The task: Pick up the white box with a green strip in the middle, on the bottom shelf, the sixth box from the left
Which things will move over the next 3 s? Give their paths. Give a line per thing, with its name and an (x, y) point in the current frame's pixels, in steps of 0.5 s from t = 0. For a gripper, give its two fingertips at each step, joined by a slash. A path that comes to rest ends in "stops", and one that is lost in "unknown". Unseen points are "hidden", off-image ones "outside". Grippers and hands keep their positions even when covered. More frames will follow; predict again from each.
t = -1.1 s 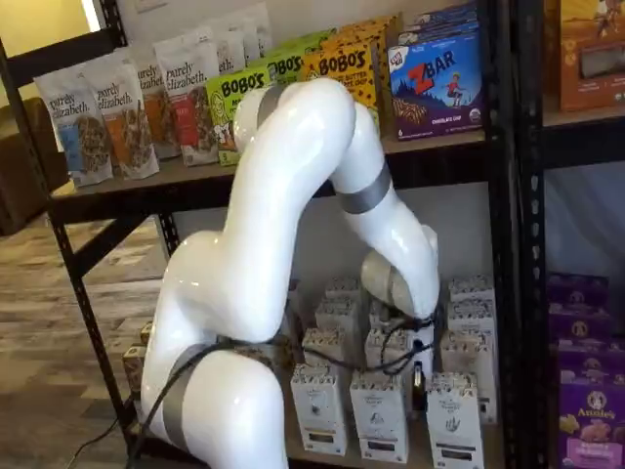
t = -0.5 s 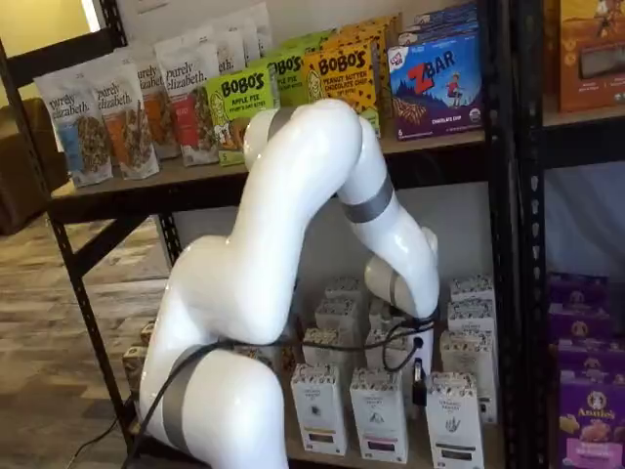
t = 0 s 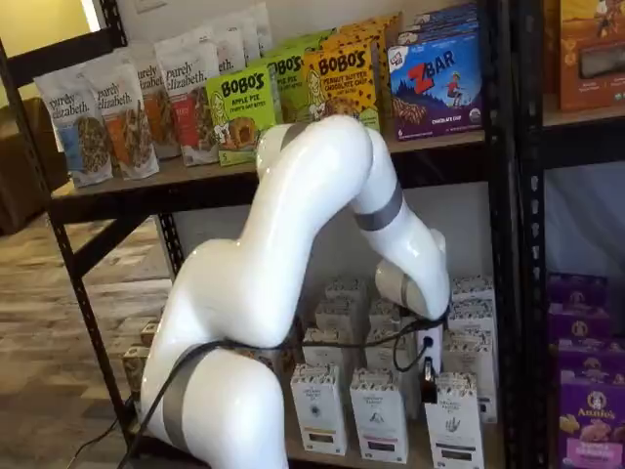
white box with green strip: (455, 422) (455, 422) (455, 422) (455, 422) (455, 423) (452, 425) (435, 431)
gripper: (430, 398)/(432, 364) (437, 406)/(439, 376) (439, 410)/(441, 378) (440, 408)/(441, 384) (440, 406)/(441, 386) (440, 409)/(440, 390) (420, 413)/(421, 394)

